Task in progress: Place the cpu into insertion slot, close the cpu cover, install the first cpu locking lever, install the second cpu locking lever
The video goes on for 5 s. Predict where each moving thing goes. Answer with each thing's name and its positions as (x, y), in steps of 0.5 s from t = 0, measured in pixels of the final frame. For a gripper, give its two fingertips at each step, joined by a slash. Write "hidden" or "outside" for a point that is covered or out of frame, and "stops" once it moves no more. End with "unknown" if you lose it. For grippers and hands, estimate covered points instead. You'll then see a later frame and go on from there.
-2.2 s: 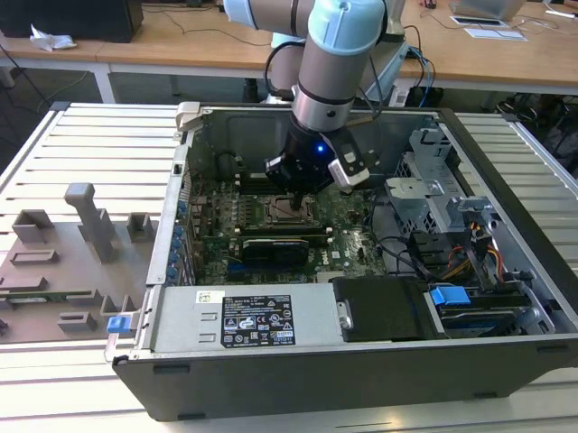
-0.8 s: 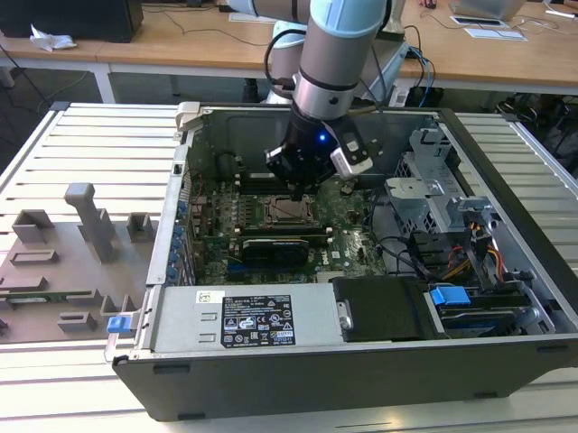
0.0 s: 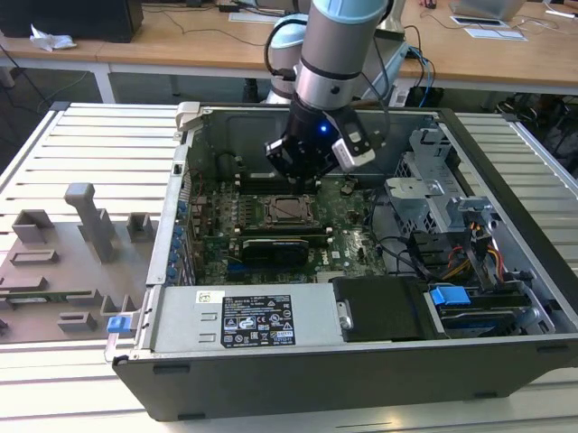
gripper: (297, 193)/(296, 193) (297, 190)/(297, 190) (297, 188)/(297, 188) (298, 185)/(297, 185) (298, 182)/(298, 182) (299, 172)/(299, 172) stops

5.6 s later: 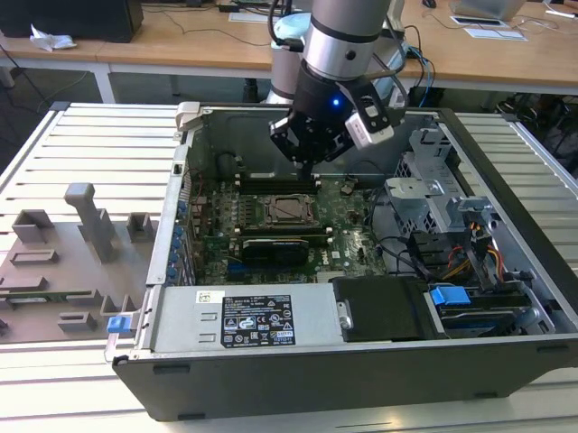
gripper: (303, 178)/(303, 178) (304, 182)/(303, 182) (304, 185)/(304, 185) (305, 190)/(305, 190) (306, 195)/(305, 195) (305, 197)/(305, 197) (299, 198)/(299, 198) (297, 199)/(297, 199) stops

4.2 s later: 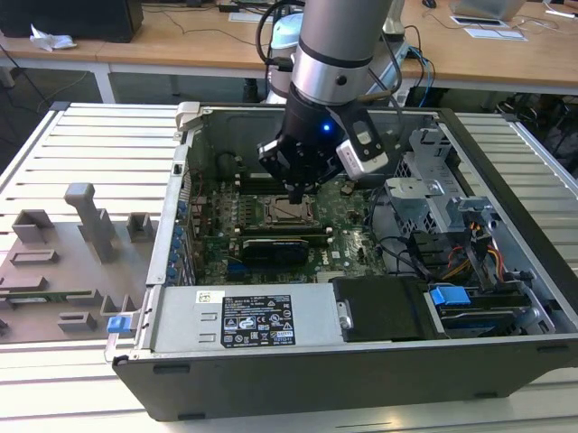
metal CPU locking lever: (289, 214) (289, 214) (289, 214) (289, 214) (289, 215) (288, 219) (288, 220) (288, 222) stops
gripper: (295, 200)/(295, 200) (295, 201)/(294, 201) (294, 203)/(294, 203) (294, 206)/(294, 206) (293, 211)/(293, 211) (293, 218)/(292, 218) (292, 215)/(291, 215) (285, 218)/(285, 218) (273, 224)/(272, 224) (264, 227)/(264, 227) (262, 226)/(262, 226)

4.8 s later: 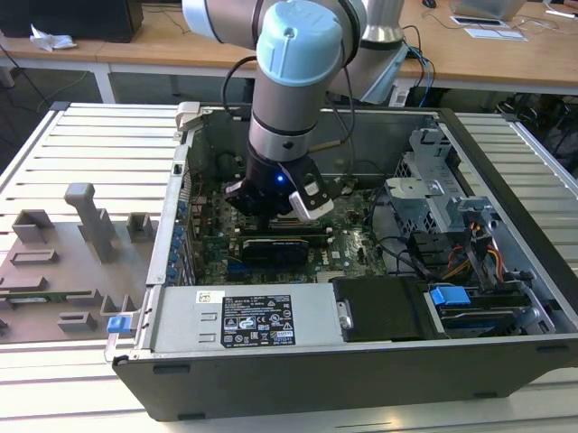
gripper: (263, 227)/(262, 227) (262, 224)/(261, 224) (262, 220)/(261, 220) (262, 209)/(262, 209) (271, 208)/(270, 208) (276, 210)/(275, 210) (280, 211)/(279, 211) (283, 211)/(282, 211) (284, 210)/(284, 210) stops

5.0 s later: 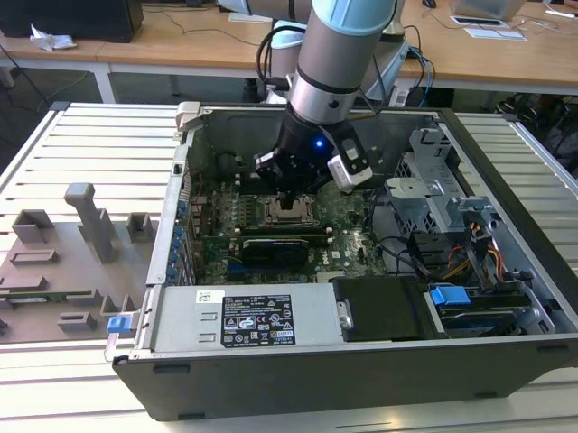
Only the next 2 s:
gripper: (287, 206)/(286, 206) (288, 202)/(287, 202) (289, 195)/(288, 195) (289, 191)/(289, 191) (289, 190)/(289, 190)

